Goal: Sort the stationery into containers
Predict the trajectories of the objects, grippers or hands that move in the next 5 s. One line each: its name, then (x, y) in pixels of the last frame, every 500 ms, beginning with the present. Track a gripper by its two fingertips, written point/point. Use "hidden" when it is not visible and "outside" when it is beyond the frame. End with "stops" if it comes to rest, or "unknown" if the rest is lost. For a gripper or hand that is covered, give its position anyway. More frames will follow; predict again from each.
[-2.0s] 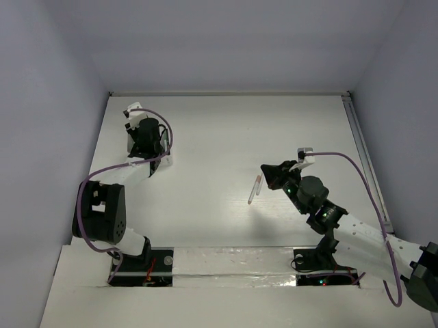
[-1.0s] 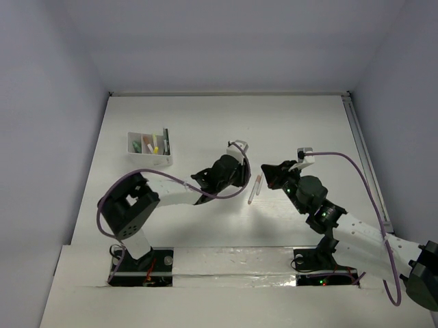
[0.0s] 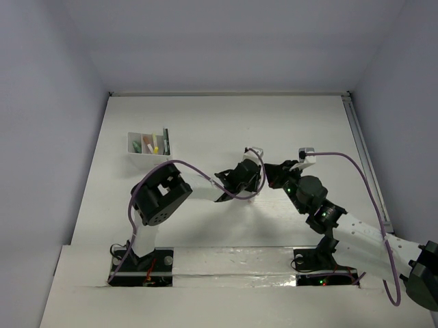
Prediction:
robot's left gripper: (254, 180)/(259, 182) (242, 176)/(249, 177) (234, 171)/(237, 172) (166, 116)/(169, 115) (139, 128)/(142, 127) (130, 124)/(133, 122) (136, 125)/(138, 124) (141, 127)/(144, 126) (141, 128)/(144, 127) (140, 129)/(145, 127) (153, 125)/(158, 124)

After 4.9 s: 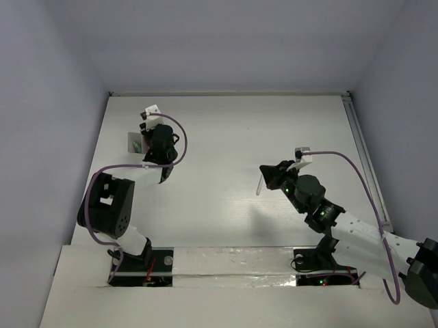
robot's left gripper: (146, 128)/(152, 126) (210, 124)/(212, 124) (254, 165)/(258, 166) (260, 167)/(268, 169) (259, 168)/(265, 170) (253, 168)/(256, 169) (203, 130)/(206, 130) (143, 112)/(146, 111) (134, 120)/(137, 119) (133, 121)/(136, 120) (138, 125)/(141, 124)
robot's right gripper: (261, 165)/(261, 165) (269, 160)/(269, 160) (274, 158)/(275, 158) (273, 158)/(276, 158) (275, 156)/(277, 157) (276, 157)/(278, 157) (274, 158)/(276, 158) stops

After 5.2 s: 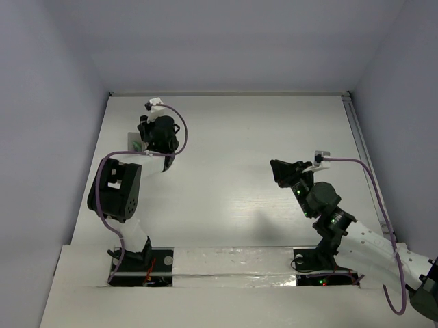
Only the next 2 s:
robot's left gripper: (137, 126)/(142, 124) (138, 122)/(145, 119) (144, 95)/(157, 90) (140, 136)/(159, 135) (134, 152)/(153, 152)
robot's right gripper: (272, 159)/(274, 159) (272, 159)/(273, 159) (272, 160)/(272, 160) (275, 159)/(275, 159) (277, 151)/(284, 151)

